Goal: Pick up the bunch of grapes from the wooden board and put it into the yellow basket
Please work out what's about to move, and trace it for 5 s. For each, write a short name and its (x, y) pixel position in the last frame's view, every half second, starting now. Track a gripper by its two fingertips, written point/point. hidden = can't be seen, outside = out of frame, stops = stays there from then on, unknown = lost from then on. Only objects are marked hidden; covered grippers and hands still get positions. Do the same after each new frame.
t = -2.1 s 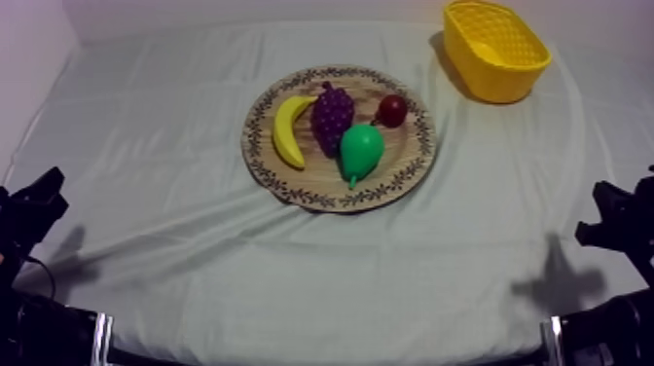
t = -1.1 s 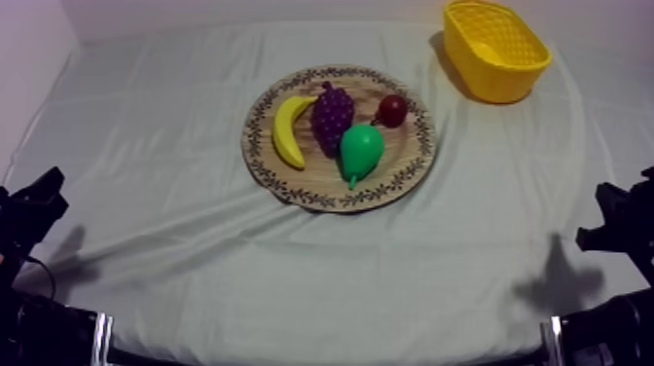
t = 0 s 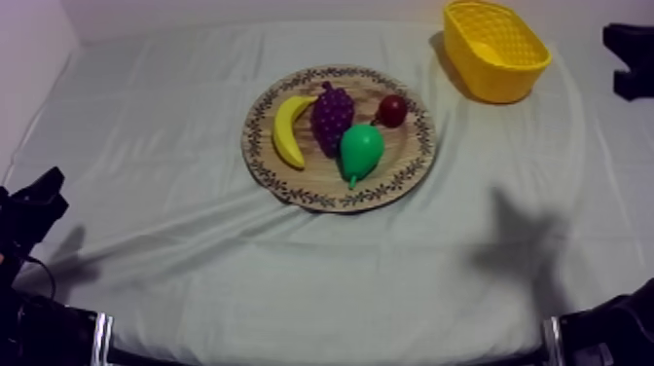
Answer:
robot's right gripper: (611, 41)/(612, 41) outside outside outside outside outside outside outside (306, 27)/(380, 14) (313, 97)/(377, 79) (308, 118)/(368, 100)

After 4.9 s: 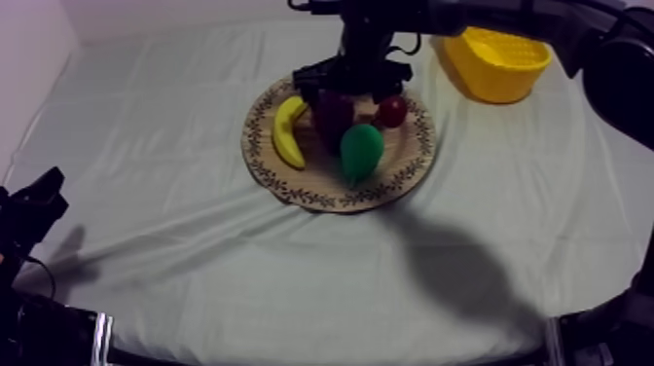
purple bunch of grapes: (333, 120) (333, 120) (333, 120) (333, 120) (337, 116) (358, 94) (427, 72) (506, 70) (534, 30) (526, 8) (510, 19)
robot's right gripper: (309, 114)/(370, 97) (306, 129)/(363, 112) (306, 136)/(362, 119) (302, 132)/(351, 117) (311, 130)/(349, 118) (330, 102)/(370, 90) (398, 85)/(440, 72) (487, 86)/(528, 77) (513, 32)/(552, 32) outside (480, 28)/(513, 29)

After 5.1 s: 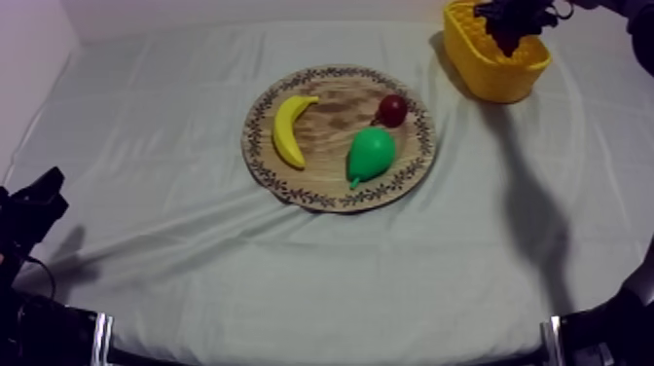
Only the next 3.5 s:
purple bunch of grapes: (507, 21) (502, 37) (496, 60) stops
robot's right gripper: (480, 30)/(512, 31) (478, 35)/(520, 36) (492, 29)/(543, 31) (549, 52)/(581, 54) (584, 124)/(599, 123) (599, 187)/(600, 187) (601, 194)/(601, 194) (599, 198)/(600, 197)

